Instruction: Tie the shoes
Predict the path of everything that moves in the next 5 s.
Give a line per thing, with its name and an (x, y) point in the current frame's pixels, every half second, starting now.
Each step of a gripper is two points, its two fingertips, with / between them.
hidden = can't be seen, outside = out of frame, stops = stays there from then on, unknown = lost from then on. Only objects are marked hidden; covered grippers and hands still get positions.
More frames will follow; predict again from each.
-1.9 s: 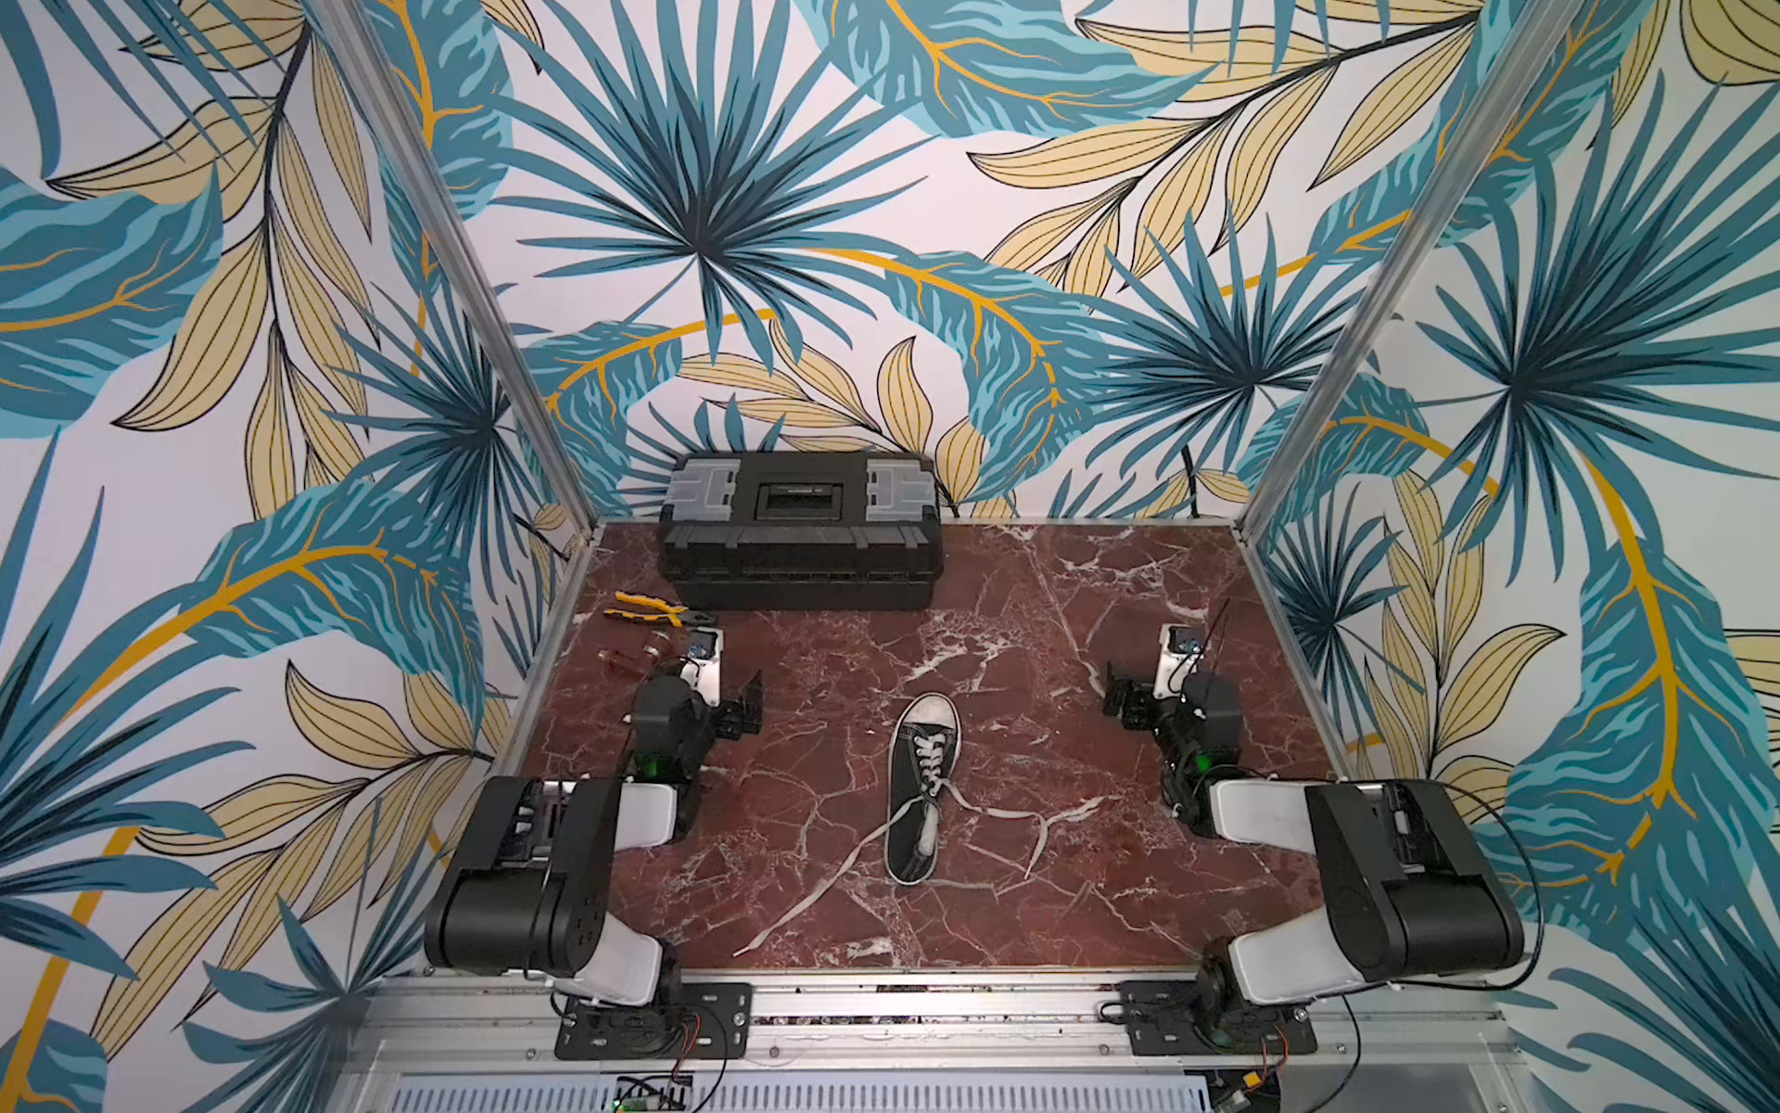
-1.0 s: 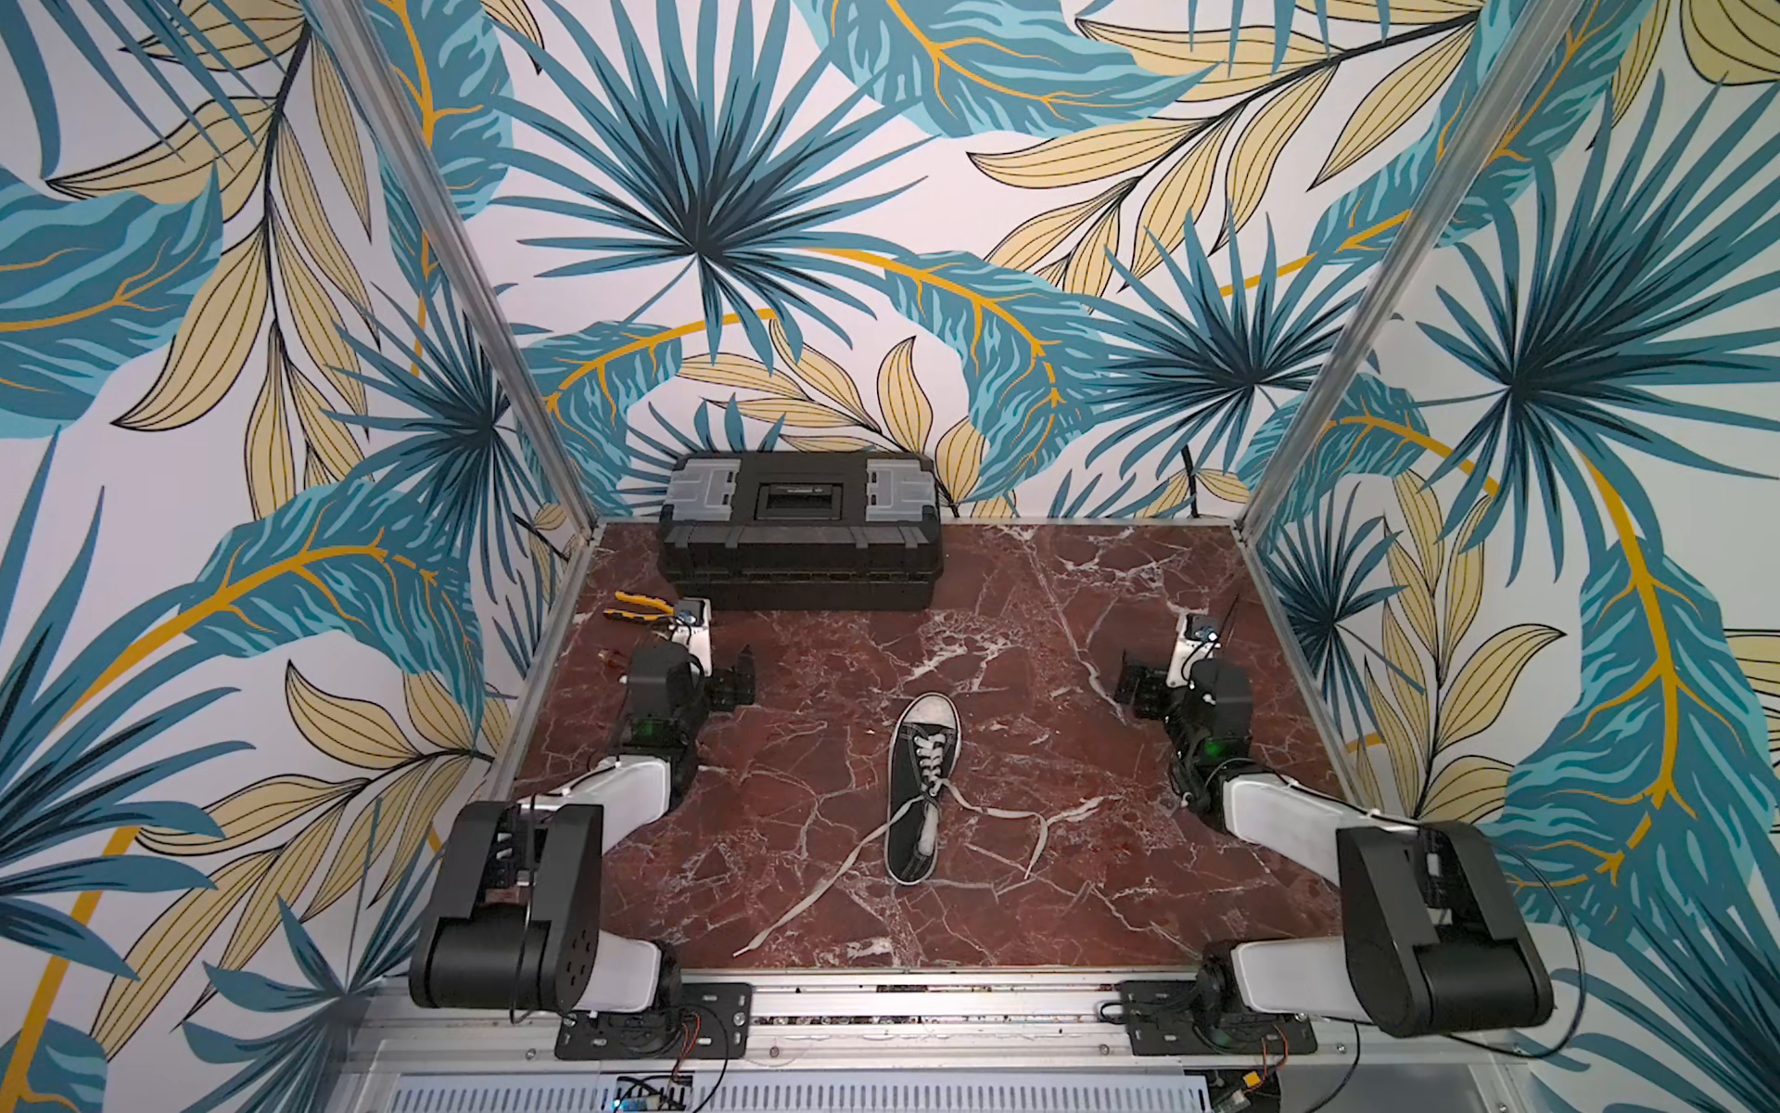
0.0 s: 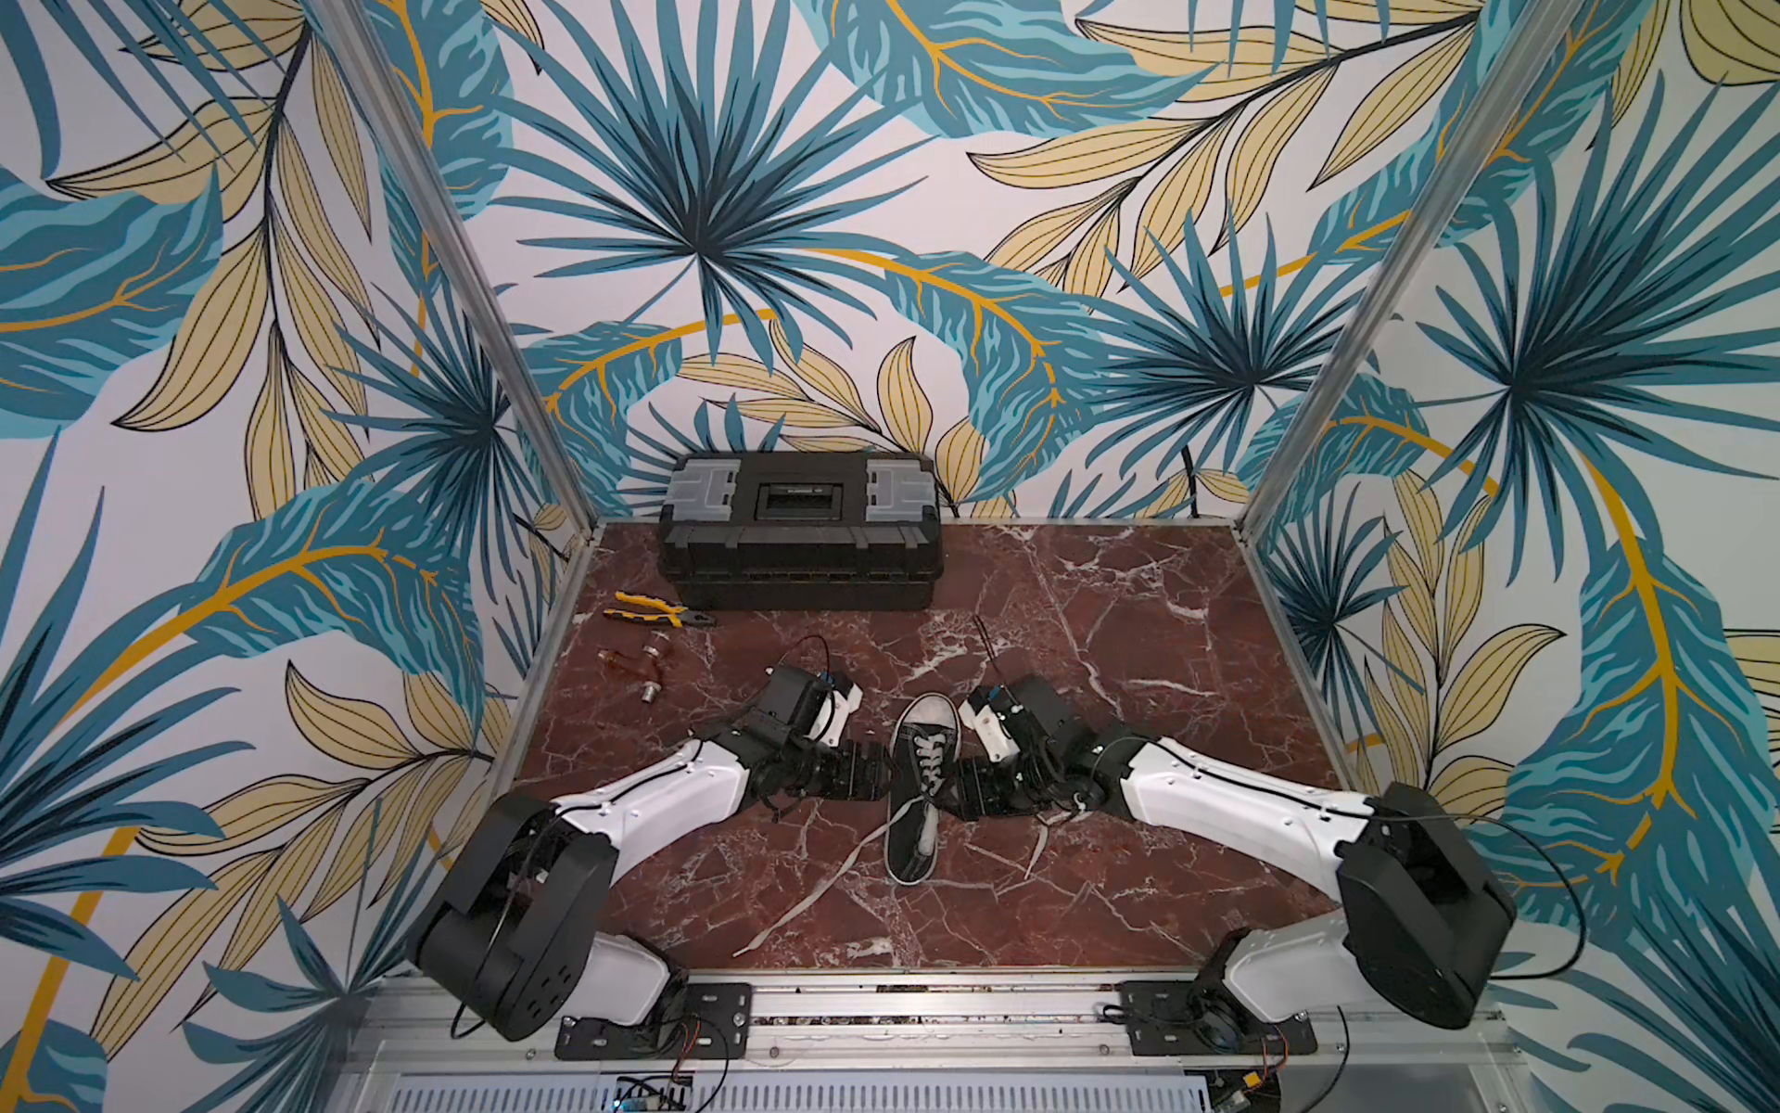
black sneaker with white laces: (921, 787) (921, 779) (941, 745) stops
left gripper: (890, 796)/(893, 751) (932, 771)/(937, 732) (937, 752)/(940, 714) (901, 767)/(909, 725) (865, 854)/(883, 815) (852, 881)/(870, 844) (846, 883)/(857, 867) (847, 861)/(855, 849) (848, 840)/(854, 832) (864, 793)/(869, 788) (902, 710)/(908, 706)
right gripper: (940, 810)/(940, 771) (929, 787)/(929, 751) (945, 754)/(945, 715) (1000, 769)/(998, 728) (1033, 823)/(1027, 781) (1030, 819)/(1025, 790) (1033, 783)/(1033, 772) (985, 746)/(985, 736) (936, 709)/(936, 700) (932, 698)/(932, 689) (997, 723)/(997, 715)

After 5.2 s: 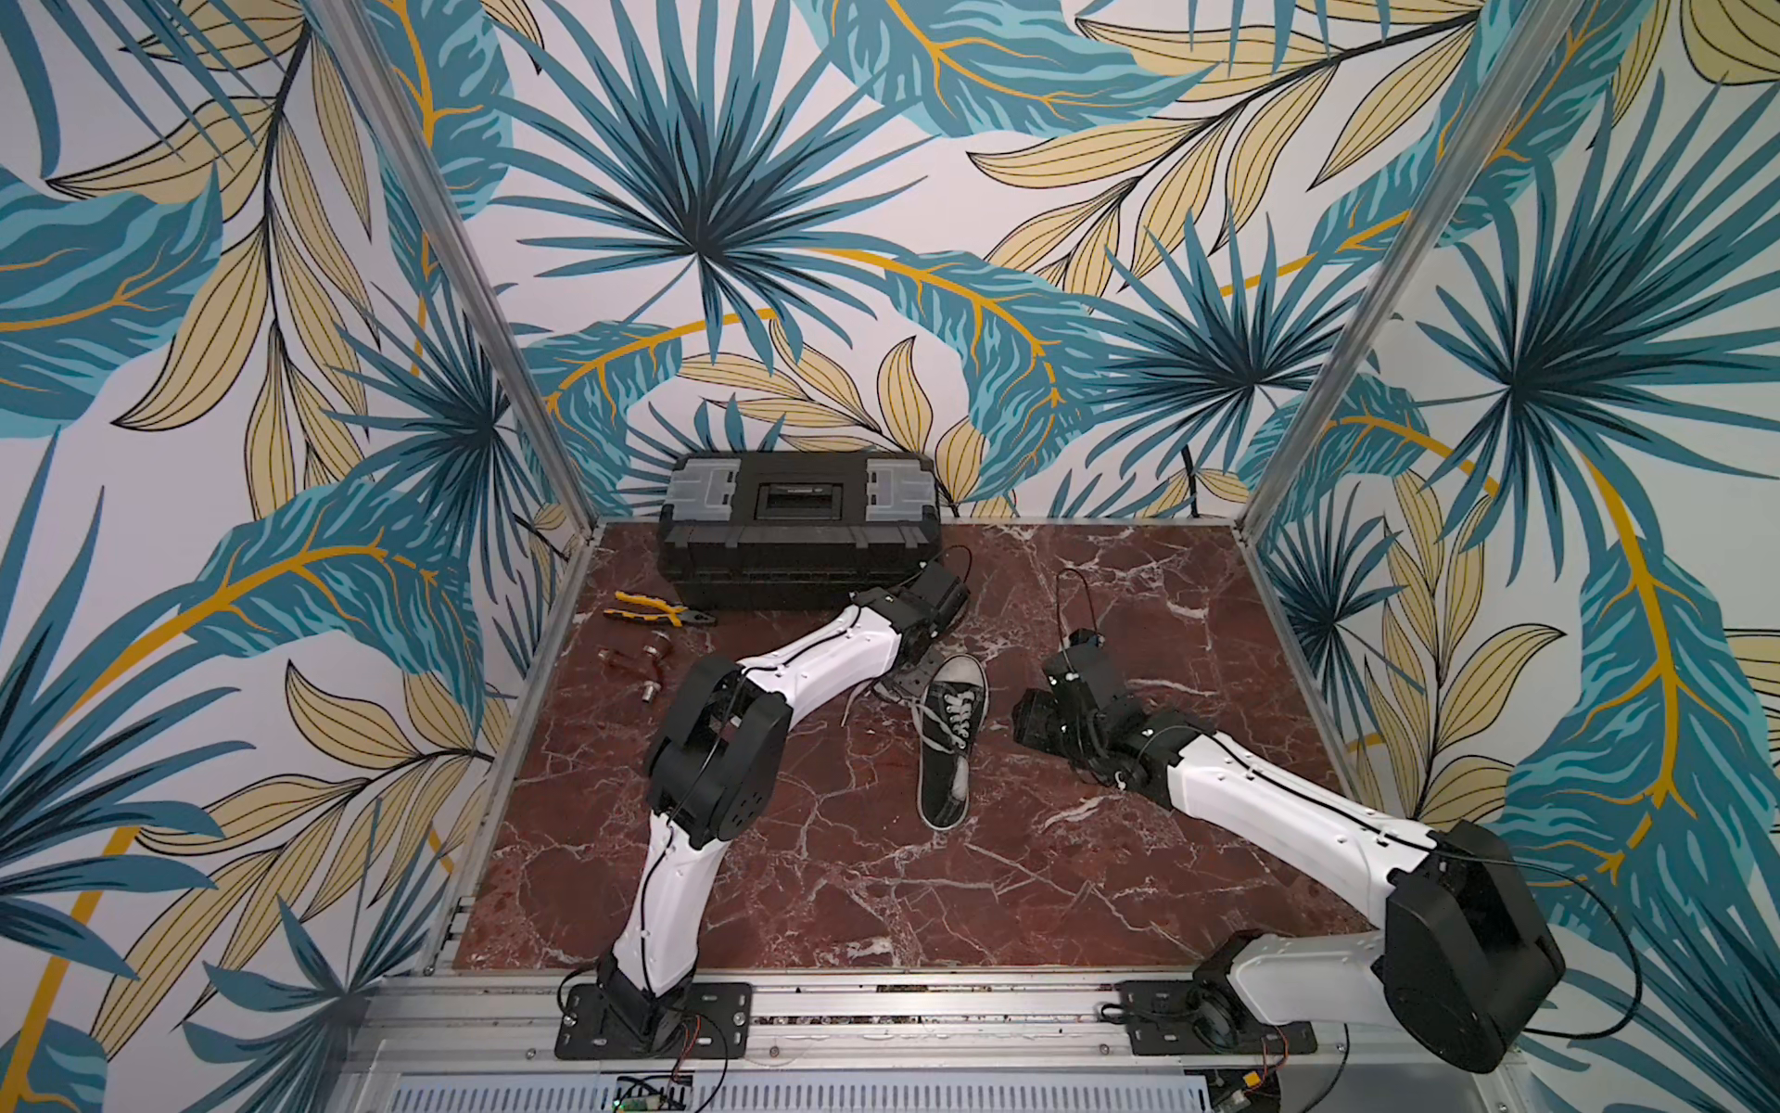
left gripper: (915, 682)/(921, 679) (910, 700)/(916, 694) (914, 710)/(920, 704) (915, 712)/(921, 707) (911, 712)/(917, 707) (907, 714)/(913, 709) (909, 720)/(914, 714) (912, 726)/(918, 720) (930, 716)/(936, 708) stops
right gripper: (1018, 732)/(1018, 723) (1018, 743)/(1018, 735) (1016, 745)/(1016, 737) (1013, 748)/(1013, 739) (1010, 751)/(1010, 742) (1008, 753)/(1008, 745) (1006, 754)/(1006, 746) (1004, 754)/(1004, 746) (968, 725)/(970, 717) (929, 723)/(932, 715) (926, 729)/(929, 718)

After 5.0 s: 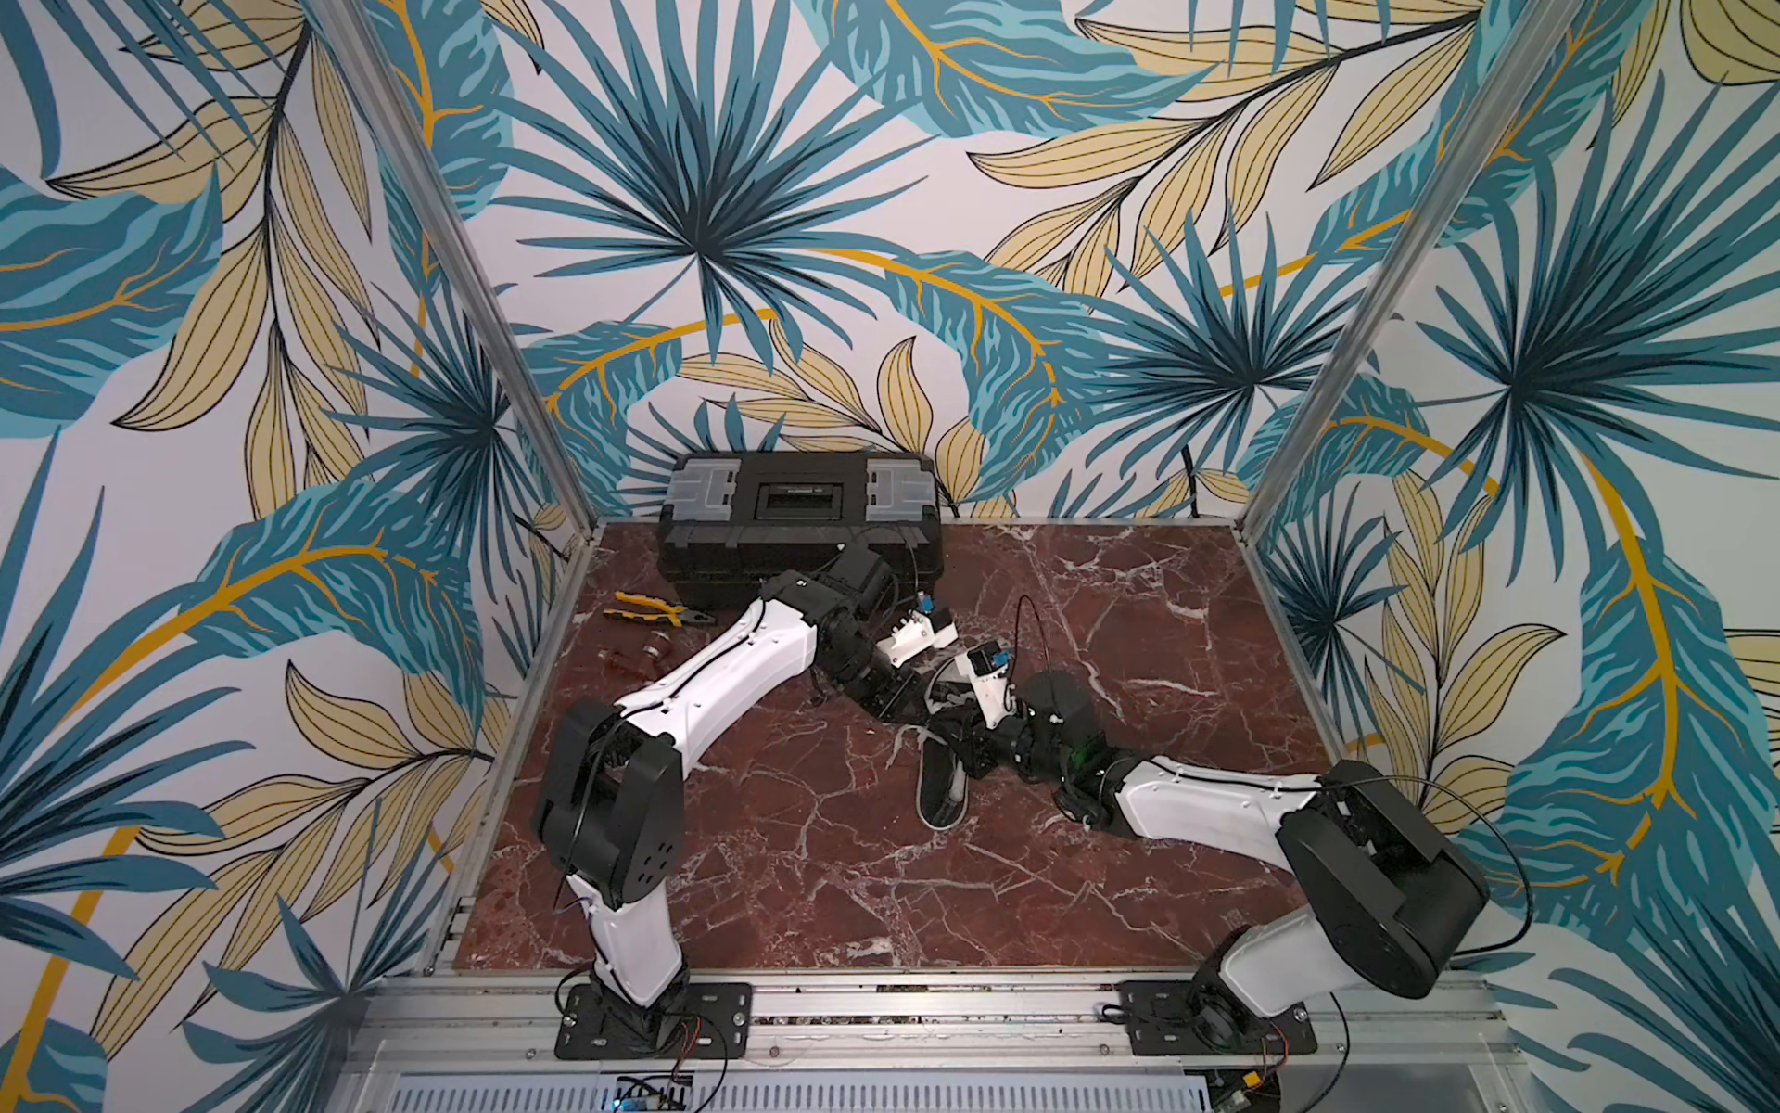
left gripper: (926, 723)/(932, 715) (926, 723)/(932, 715) (918, 730)/(926, 717) (906, 740)/(917, 721) (895, 753)/(909, 727) (898, 768)/(915, 740) (907, 776)/(923, 750) (896, 765)/(904, 755) (868, 753)/(873, 744) (811, 732)/(817, 723) (811, 727)/(817, 716)
right gripper: (926, 729)/(929, 718) (928, 735)/(929, 720) (932, 738)/(932, 723) (938, 739)/(938, 728) (944, 740)/(944, 732) (949, 737)/(949, 729) (954, 732)/(954, 723) (980, 735)/(980, 727) (1023, 745)/(1023, 736) (1063, 768)/(1063, 759) (1066, 771)/(1066, 758)

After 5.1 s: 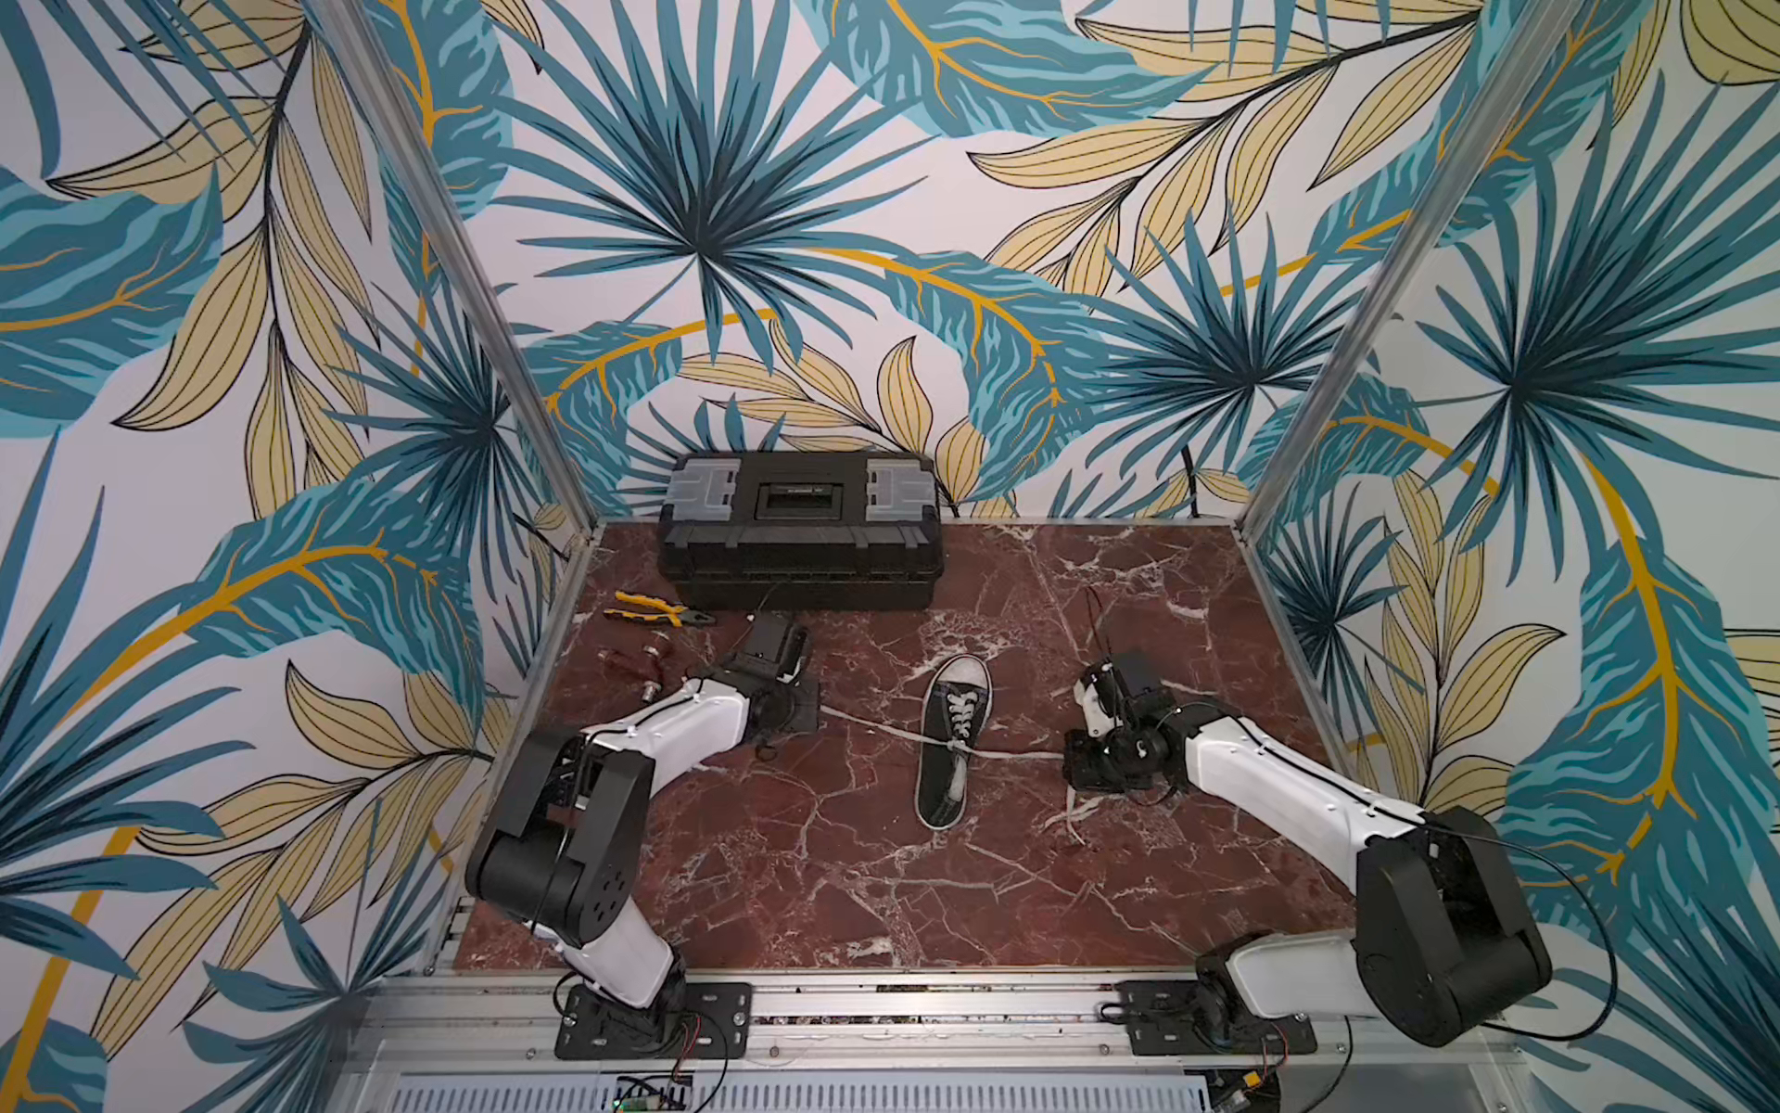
left gripper: (812, 726)/(818, 715) (833, 717)/(845, 678) (840, 707)/(858, 668) (832, 704)/(852, 665) (844, 737)/(851, 694) (875, 770)/(889, 734) (903, 764)/(922, 731) (921, 756)/(941, 726) (924, 750)/(942, 723) stops
right gripper: (1065, 771)/(1065, 757) (999, 755)/(996, 723) (920, 725)/(912, 700) (910, 723)/(904, 701) (922, 712)/(919, 702) (929, 713)/(929, 704) (932, 715)/(932, 707) stops

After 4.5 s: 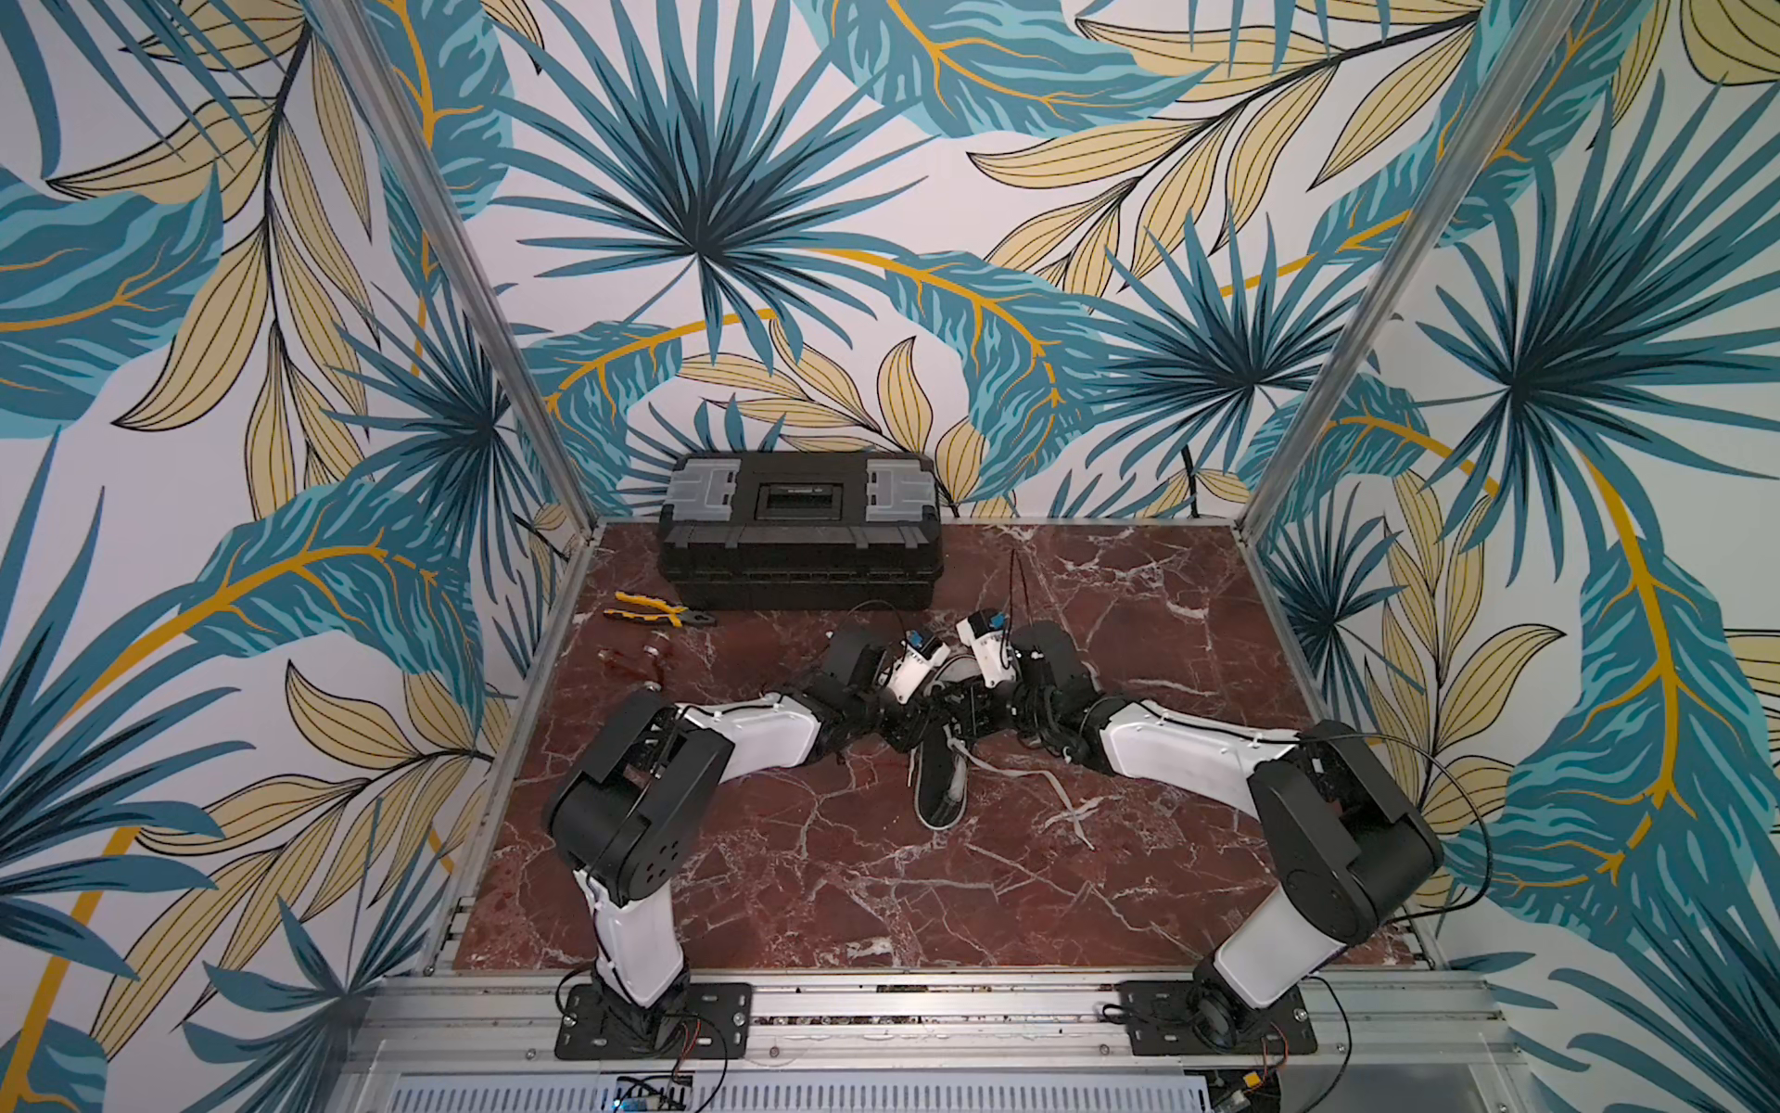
right gripper: (940, 712)/(940, 701) (943, 712)/(943, 700) (948, 721)/(946, 693) (978, 758)/(976, 728) (1008, 796)/(1006, 763) (1027, 814)/(1026, 782) (1021, 787)/(1021, 766) (1008, 754)/(1008, 744) (1010, 748)/(1008, 740) (1009, 737)/(1007, 728) (994, 709)/(994, 701)

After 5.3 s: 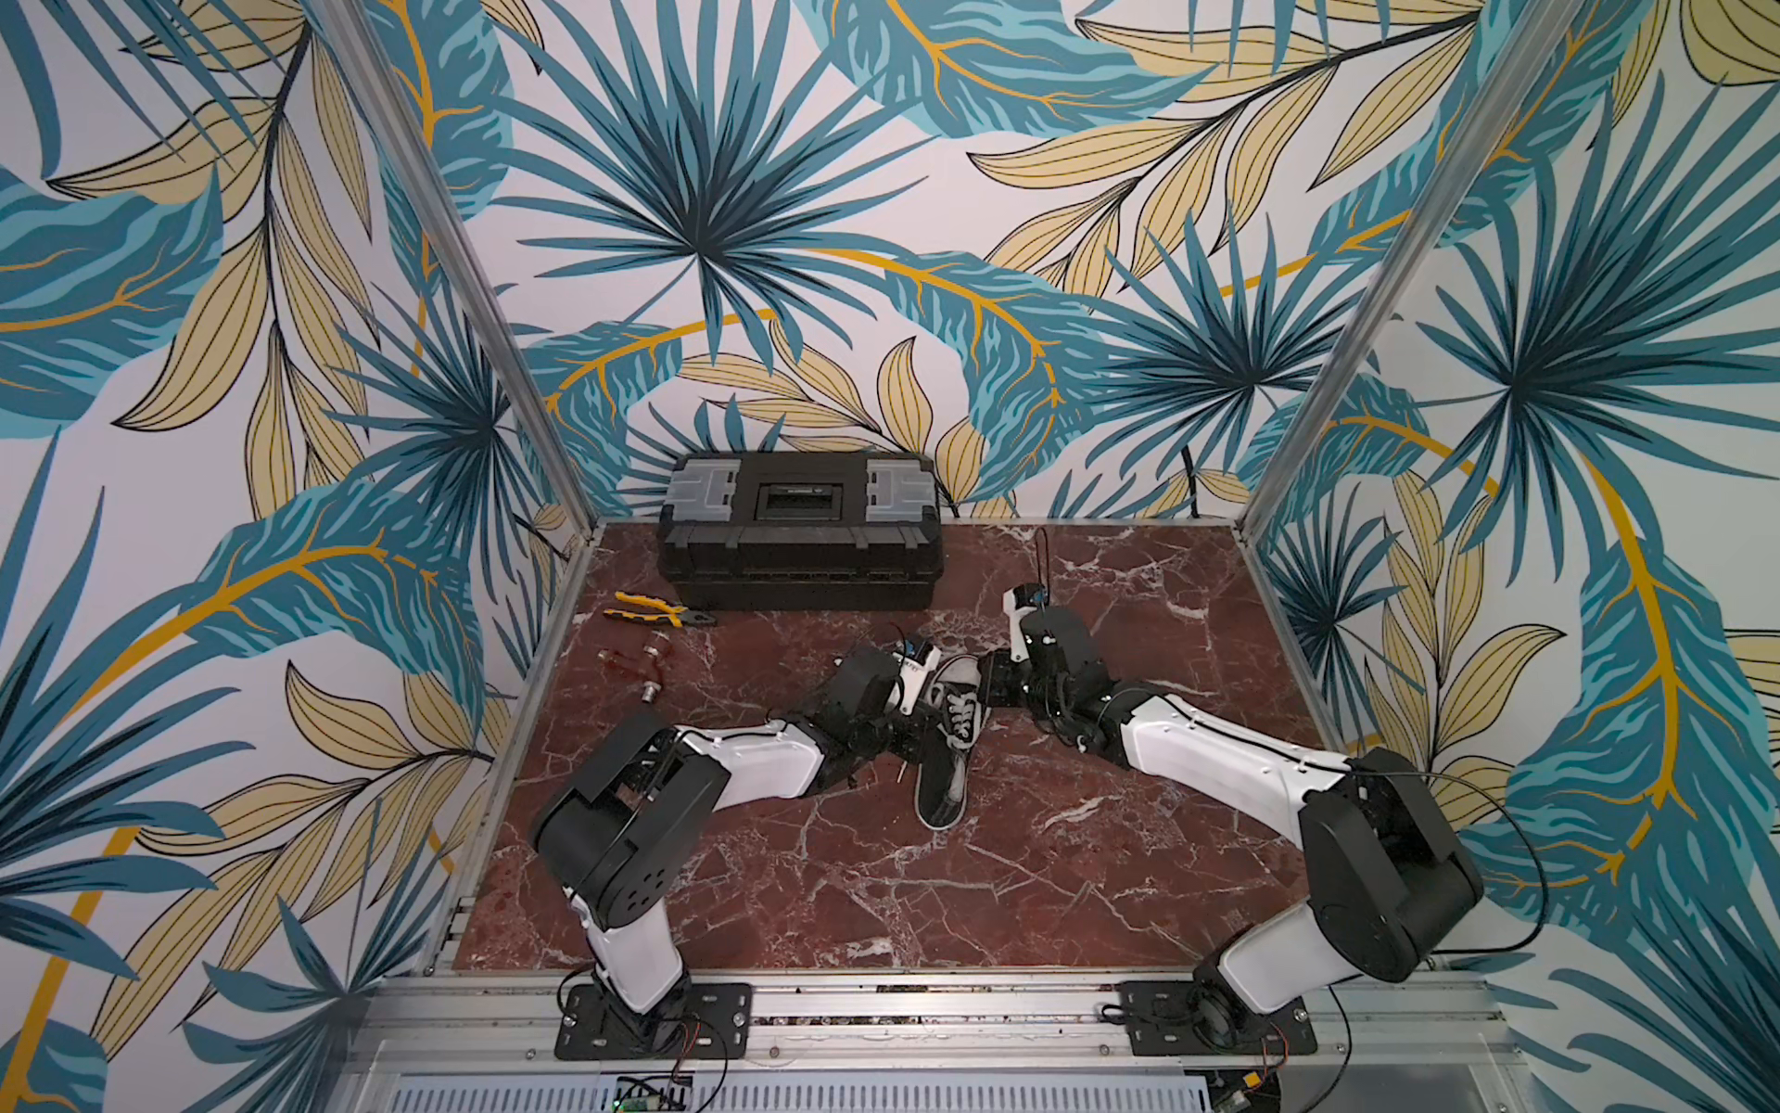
right gripper: (979, 687)/(979, 679) (965, 677)/(965, 668) (957, 675)/(957, 666) (958, 685)/(958, 677) (959, 695)/(959, 687) (960, 701)/(960, 693) (960, 701)/(960, 693) (960, 701)/(960, 693) (957, 702)/(956, 684) (946, 696)/(941, 672) (935, 690)/(926, 659)

